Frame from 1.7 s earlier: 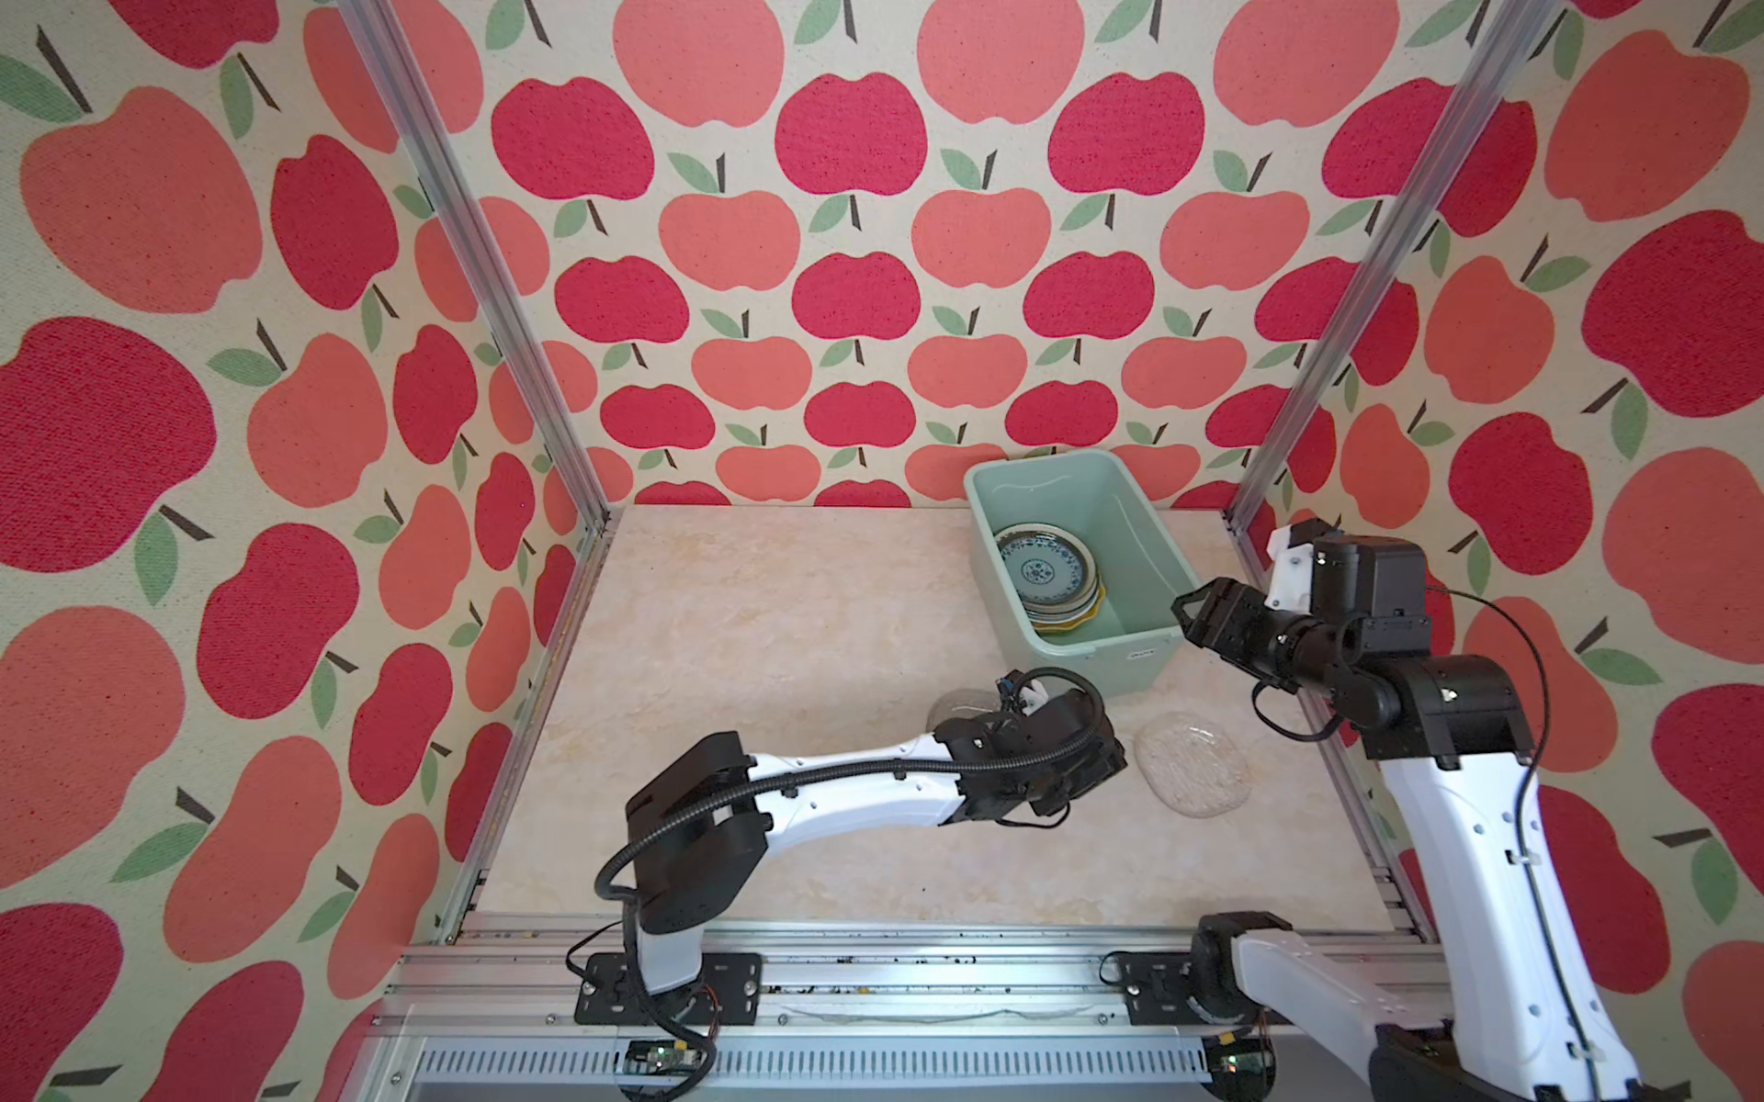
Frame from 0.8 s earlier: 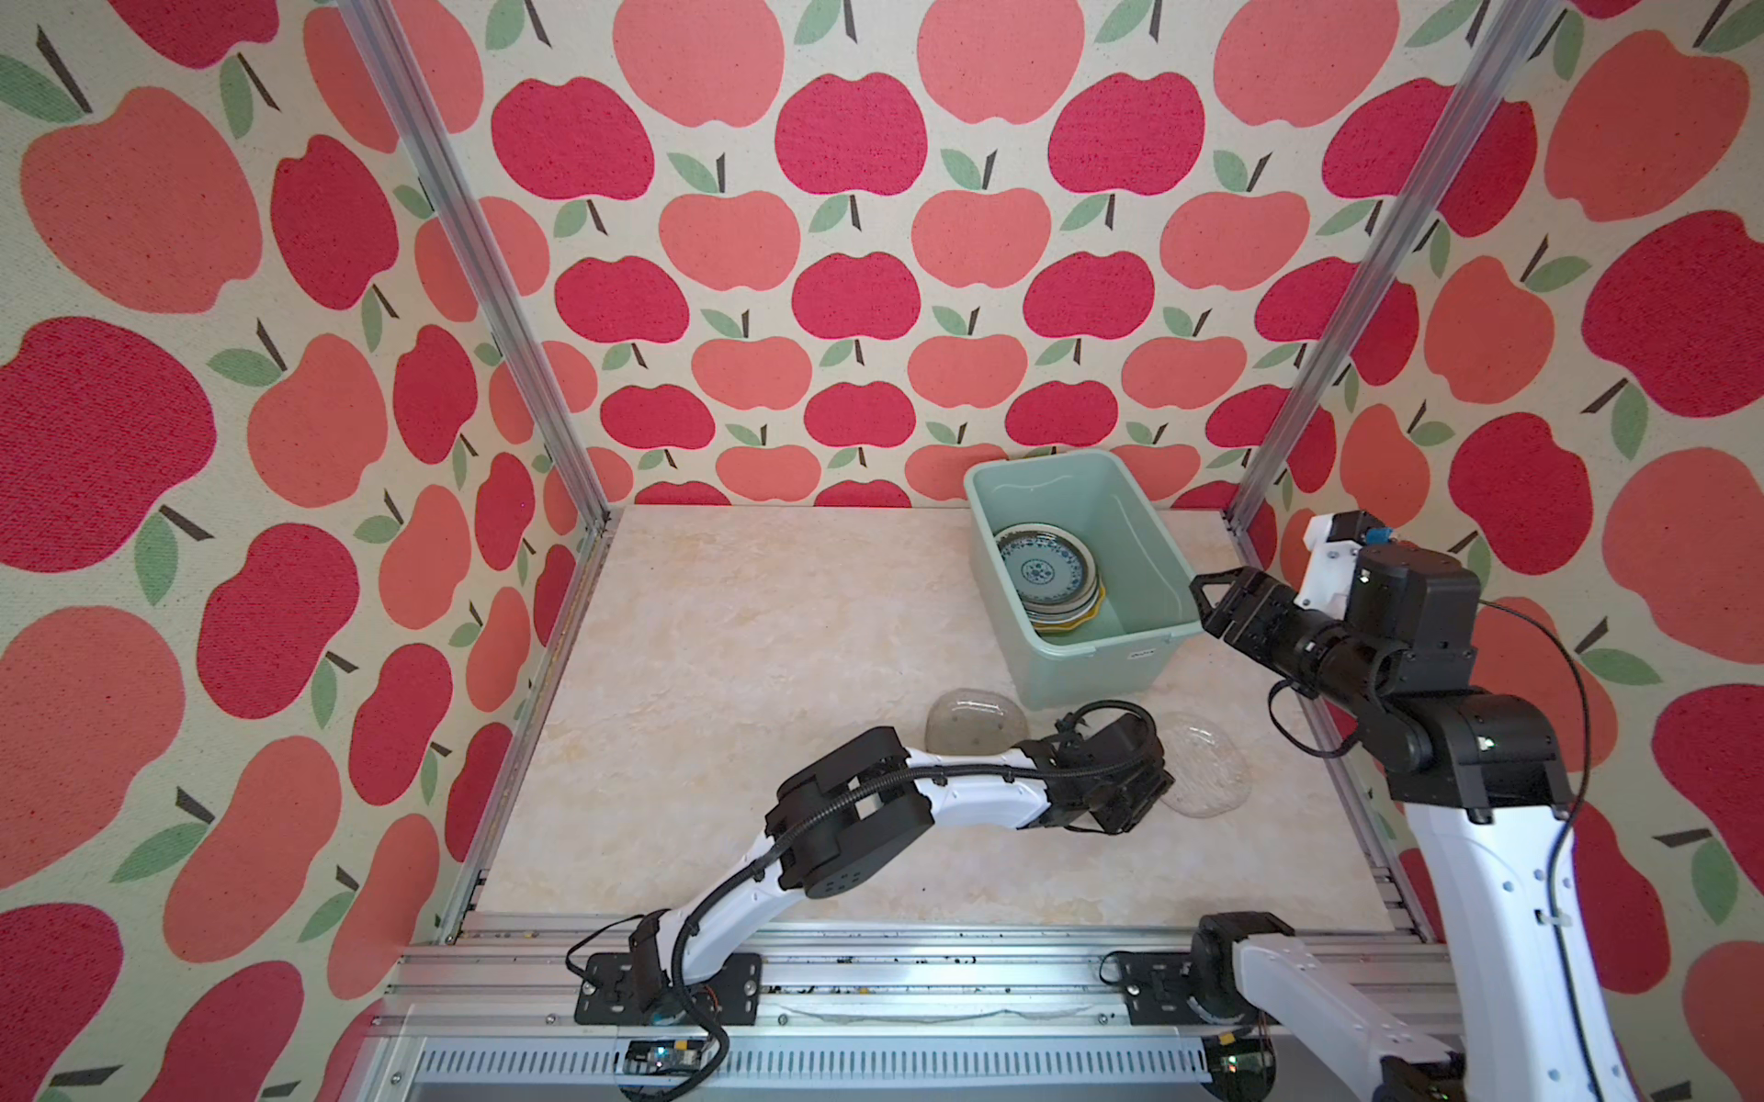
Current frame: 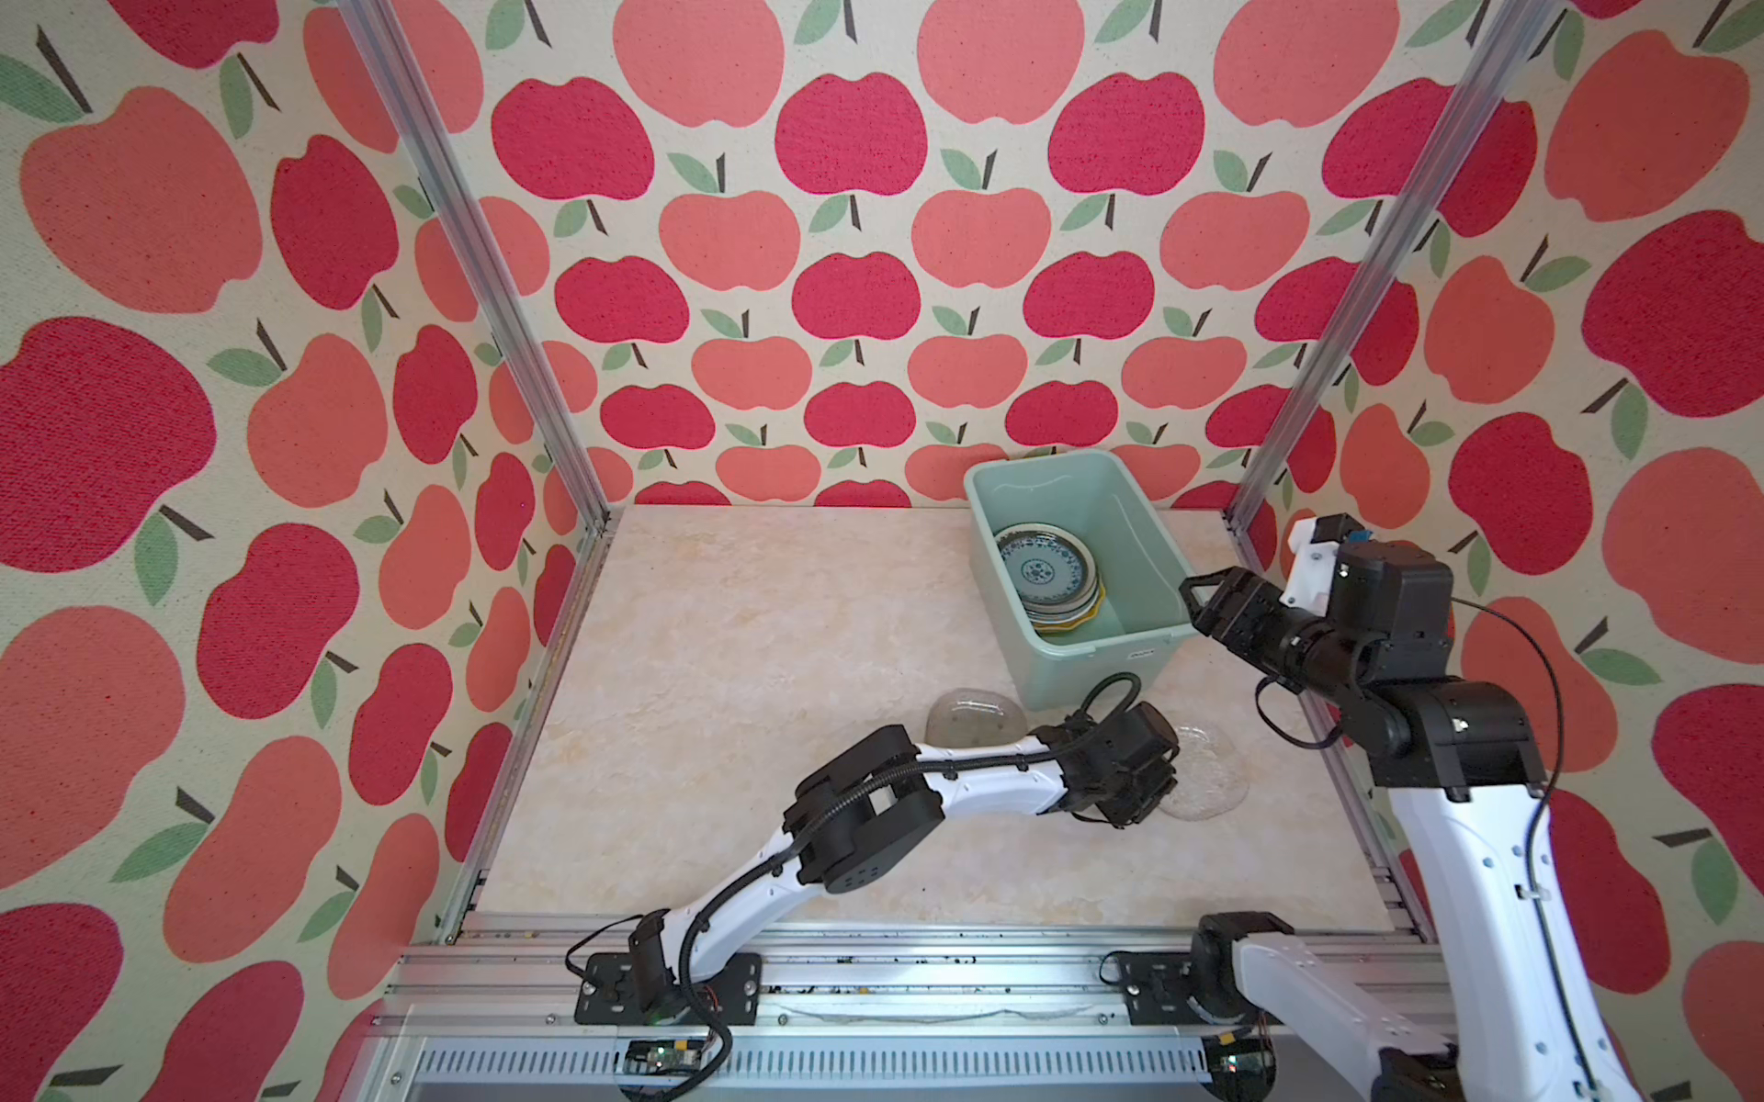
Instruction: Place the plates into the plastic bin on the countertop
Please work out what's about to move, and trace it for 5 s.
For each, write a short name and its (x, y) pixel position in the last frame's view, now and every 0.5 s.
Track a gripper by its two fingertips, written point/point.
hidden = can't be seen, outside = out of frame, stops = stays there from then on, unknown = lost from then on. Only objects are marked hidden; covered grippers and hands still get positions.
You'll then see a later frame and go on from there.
robot's left gripper: (1159, 799)/(1174, 783) (1147, 810)/(1163, 793) (1131, 798)/(1149, 781) (1111, 808)/(1130, 790) (1116, 810)/(1132, 794) (1126, 798)/(1130, 795) (1175, 768)/(1176, 768) (1141, 795)/(1160, 785) (1111, 805)/(1134, 789) (1121, 797)/(1136, 785) (1135, 788)/(1137, 787)
robot's right gripper: (1185, 584)/(1227, 612) (1183, 589)/(1225, 617) (1177, 594)/(1219, 622) (1177, 593)/(1218, 622) (1173, 596)/(1212, 626) (1170, 592)/(1207, 623) (1176, 575)/(1213, 605) (1200, 550)/(1244, 579) (1193, 557)/(1236, 586) stops

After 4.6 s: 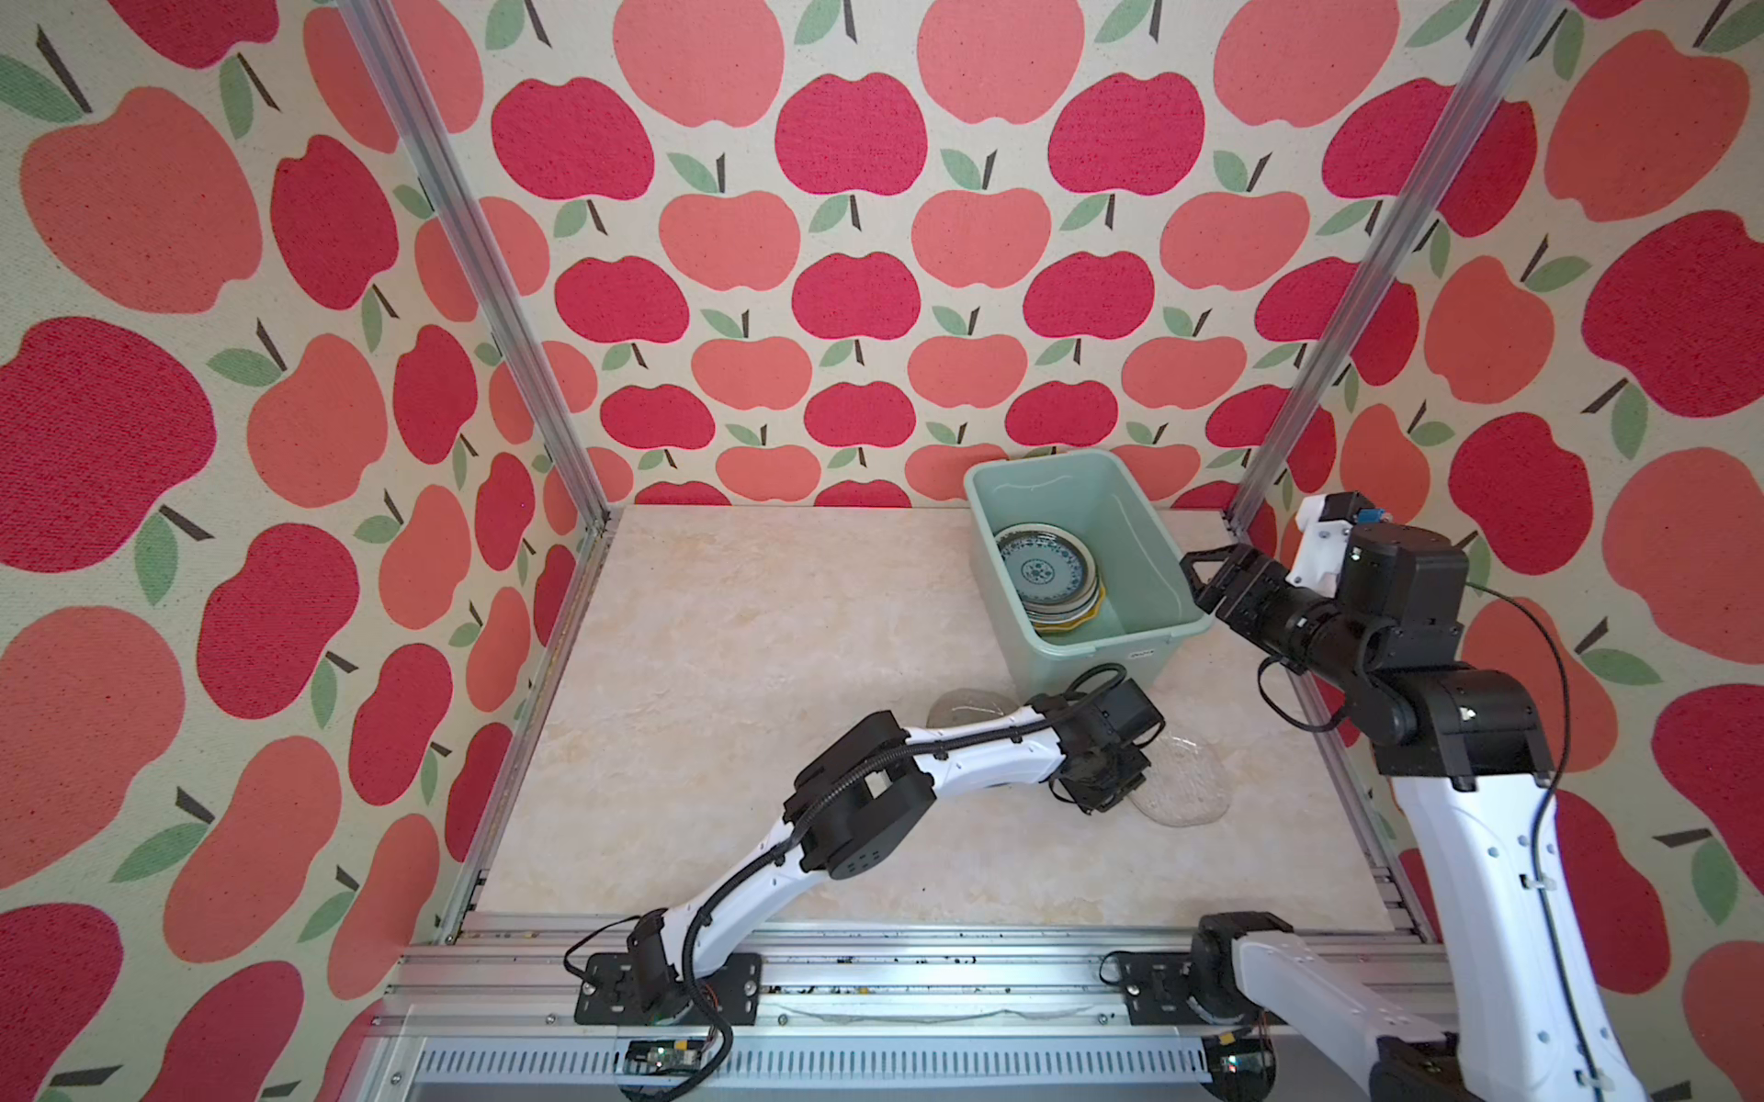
clear glass plate: (1177, 780) (1191, 756) (1252, 725) (1270, 694) (1142, 631) (1014, 568) (1016, 561) (1025, 561) (1031, 560) (1052, 541) (1083, 510)
robot's left gripper: (1122, 796)/(1135, 786) (1135, 788)/(1137, 787) (1234, 744)/(1236, 743) (1216, 691)/(1219, 691) (1034, 602)/(1036, 601) (966, 611)/(968, 610) (971, 606)/(974, 604) (986, 613)/(988, 611) (990, 608)/(992, 606) (978, 611)/(997, 596) (979, 585)/(1029, 565)
robot's right gripper: (1186, 558)/(1228, 588) (1182, 557)/(1224, 587) (1187, 522)/(1225, 549) (1221, 431)/(1230, 443) (1231, 485)/(1254, 494) (1112, 596)/(1135, 616) (1068, 597)/(1085, 611) (1064, 595)/(1072, 601) (1072, 595)/(1073, 596) (1080, 586)/(1081, 588) (1121, 550)/(1122, 552)

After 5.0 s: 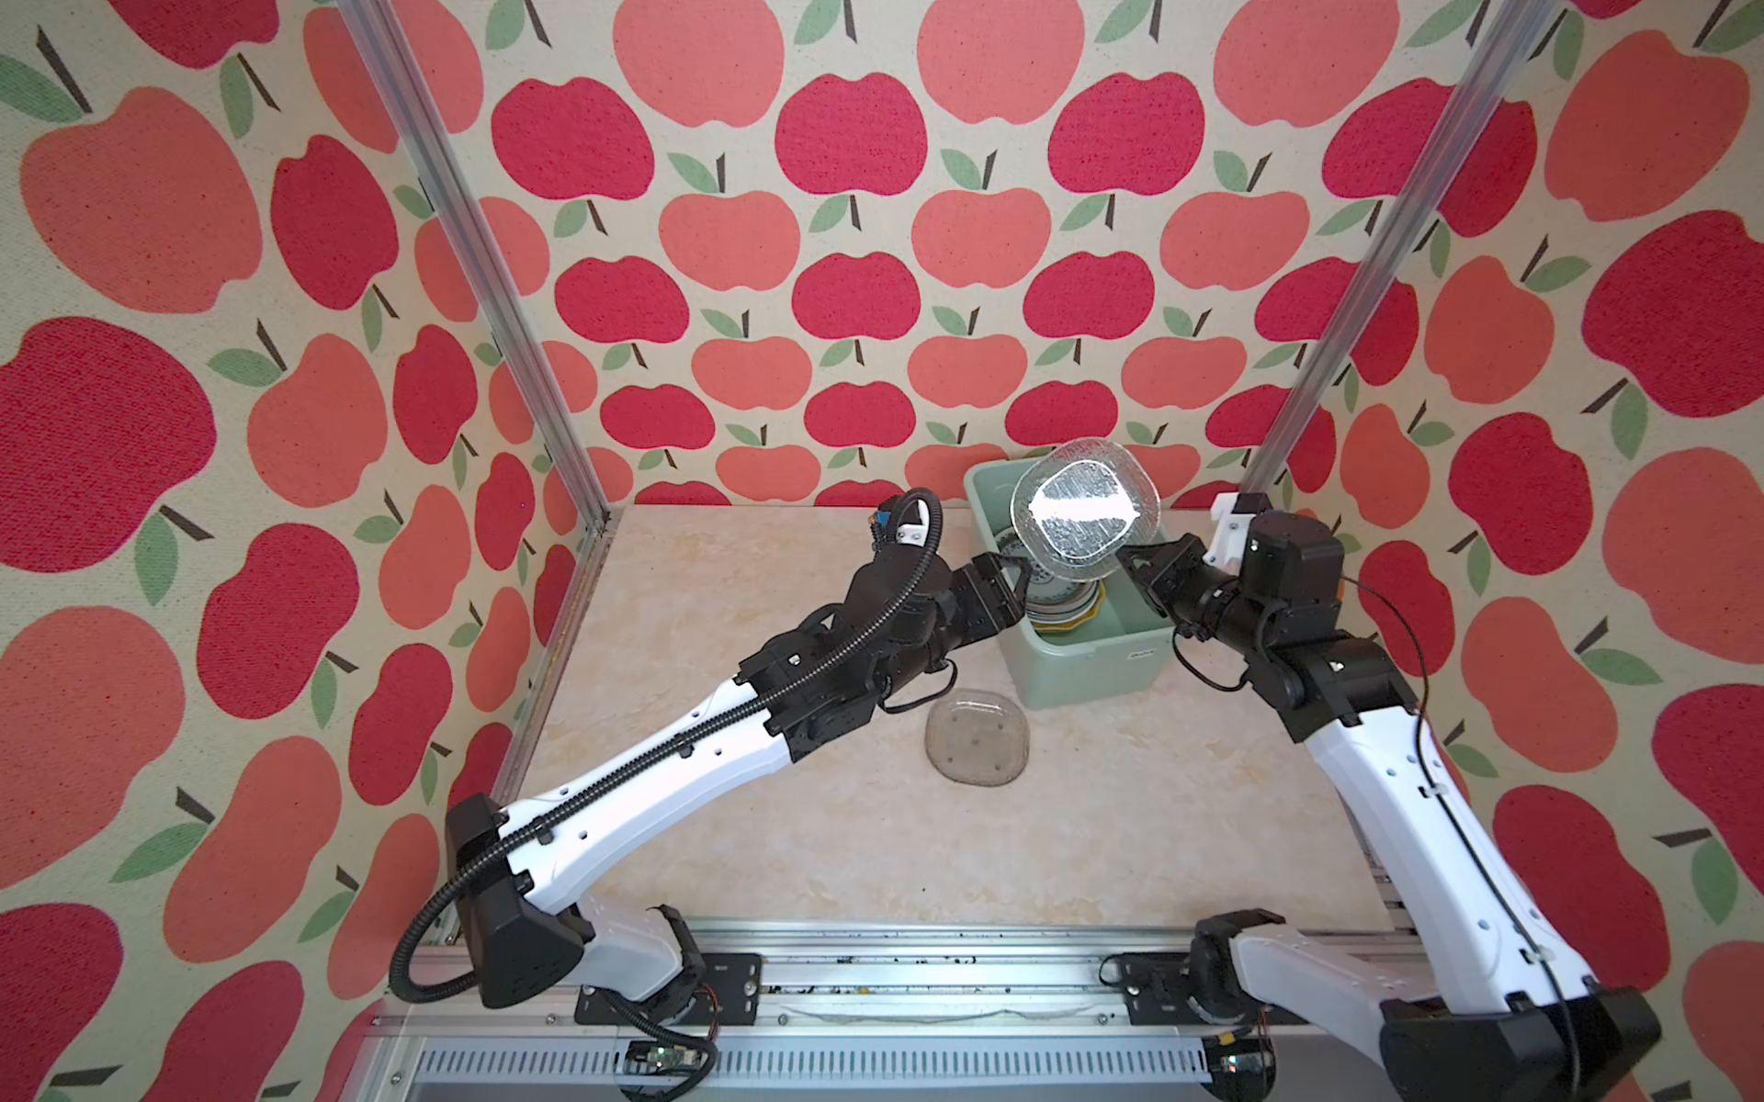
clear glass plate: (1083, 510) (1083, 499) (1058, 540) (1051, 554) (1044, 565) stops
robot's left gripper: (979, 585)/(1029, 565) (940, 523)/(1012, 537) (920, 524)/(987, 545) (935, 519)/(1000, 540) (935, 523)/(1000, 544) (931, 524)/(997, 544) (854, 544)/(921, 542) (828, 702)/(875, 664) (873, 741)/(920, 708) (891, 748)/(936, 719) (891, 750)/(935, 721)
robot's right gripper: (1121, 550)/(1122, 552) (1116, 537)/(1117, 540) (1106, 558)/(1107, 561) (1088, 567)/(1089, 569) (1074, 568)/(1079, 573) (1070, 561)/(1084, 576) (1063, 502)/(1095, 523) (1059, 619)/(1096, 631) (1043, 766)/(1078, 792) (1029, 765)/(1054, 792) (1025, 769)/(1039, 785)

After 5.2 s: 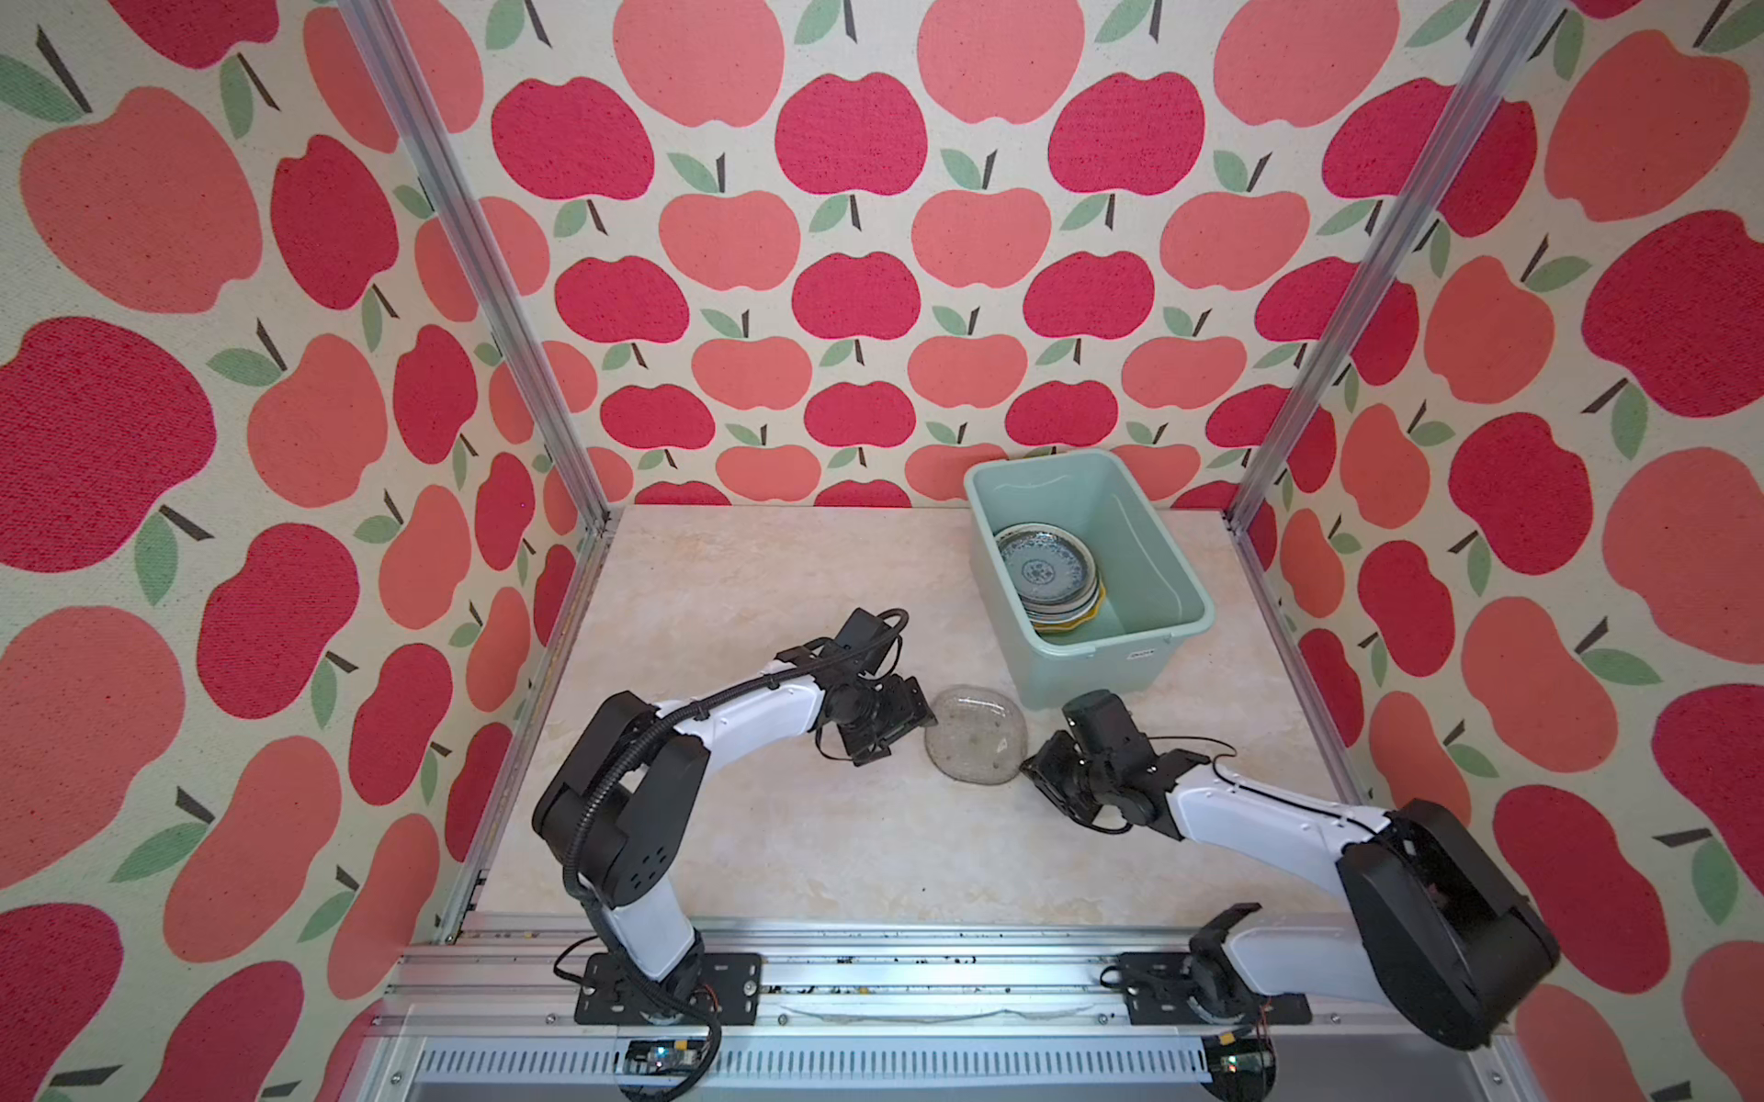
smoky brown glass plate: (976, 733) (973, 736) (973, 736) (978, 727) (983, 713) (994, 678) (999, 654) (993, 657) (995, 661) (1001, 666) (1009, 672)
robot's left gripper: (891, 750)/(935, 722) (892, 748)/(936, 719) (894, 750)/(938, 721) (893, 747)/(936, 719) (888, 736)/(934, 709) (888, 683)/(936, 667) (915, 676)/(964, 671) (933, 660)/(959, 660) (949, 657)/(955, 657) (948, 655)/(953, 655) (961, 665)/(966, 664)
robot's right gripper: (1023, 767)/(1037, 782) (1021, 742)/(1034, 757) (1017, 751)/(1030, 764) (1015, 760)/(1018, 762) (1022, 749)/(1023, 751) (1052, 708)/(1054, 709) (1047, 679)/(1049, 680) (1042, 684)/(1044, 685) (1041, 690)/(1043, 691) (1028, 675)/(1050, 686) (1040, 663)/(1054, 668)

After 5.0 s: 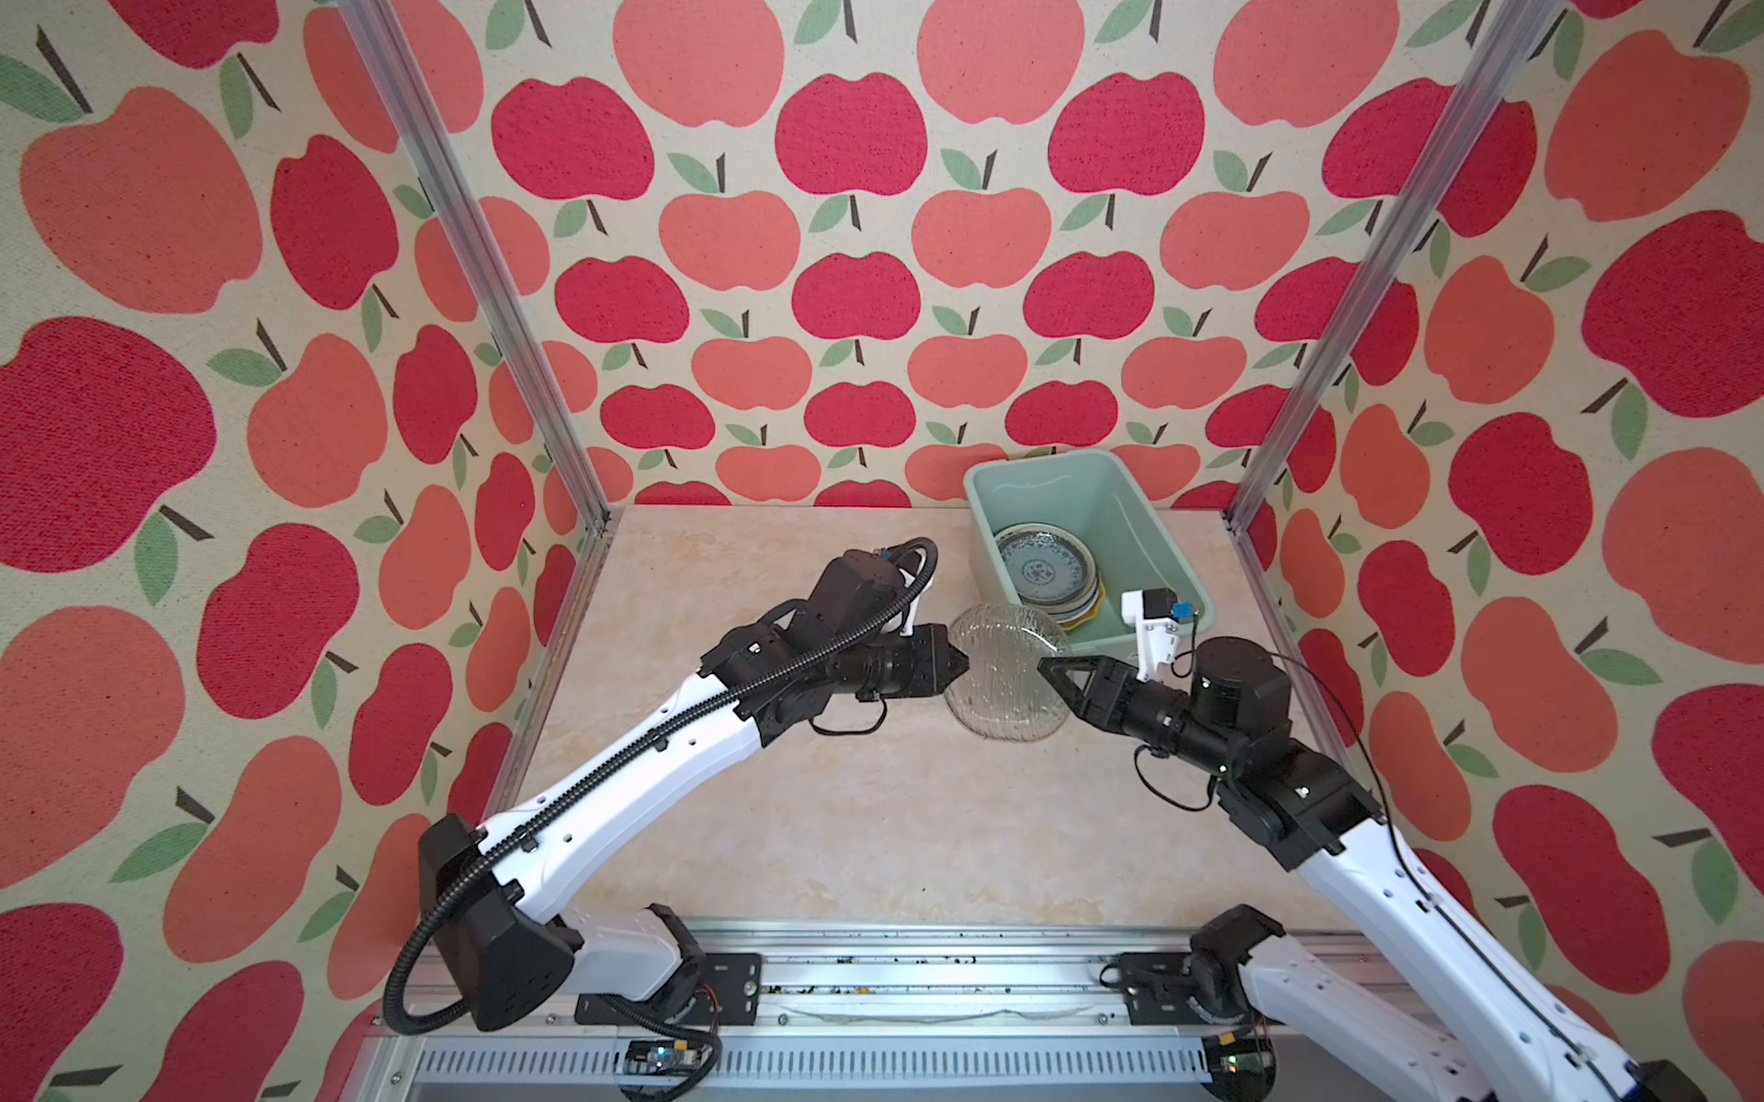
smoky brown glass plate: (1009, 672) (1016, 658) (1038, 589) (1053, 551) (1057, 548) (1056, 554) (1049, 561) stops
robot's left gripper: (961, 665)/(966, 664) (963, 667)/(968, 666) (938, 631)/(987, 624) (878, 601)/(941, 608) (836, 589)/(896, 591) (827, 588)/(883, 584) (811, 584)/(866, 576) (784, 579)/(837, 564) (746, 595)/(800, 573) (643, 681)/(707, 647) (625, 725)/(693, 699)
robot's right gripper: (1040, 663)/(1054, 668) (1053, 661)/(1054, 662) (1086, 582)/(1088, 584) (1103, 574)/(1104, 577) (1109, 566)/(1110, 568) (1095, 562)/(1097, 565) (1092, 558)/(1097, 567) (1081, 553)/(1098, 577) (1077, 482)/(1112, 498) (1194, 630)/(1240, 633) (1176, 716)/(1220, 721)

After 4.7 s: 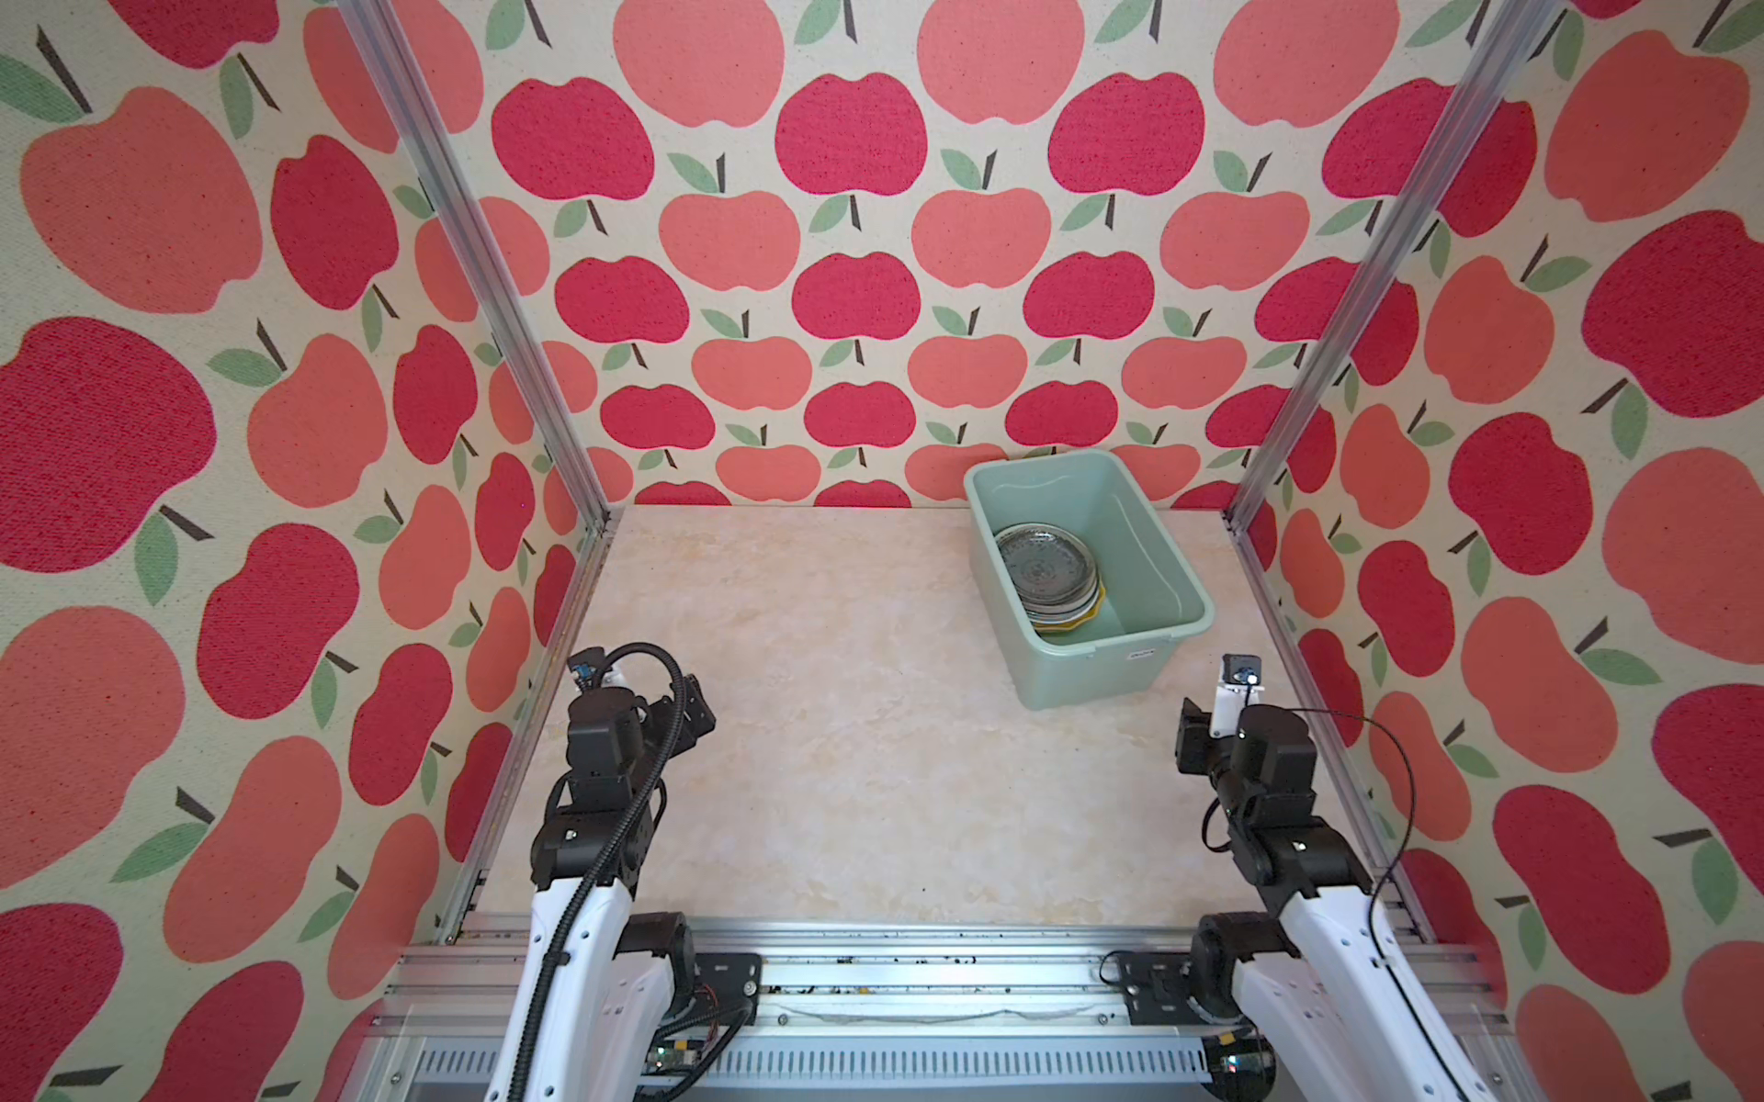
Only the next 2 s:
robot's left gripper: (626, 714)/(693, 680) (631, 721)/(698, 698) (649, 682)/(713, 671) stops
robot's right gripper: (1185, 703)/(1229, 706) (1161, 704)/(1204, 708) (1137, 670)/(1179, 669) stops

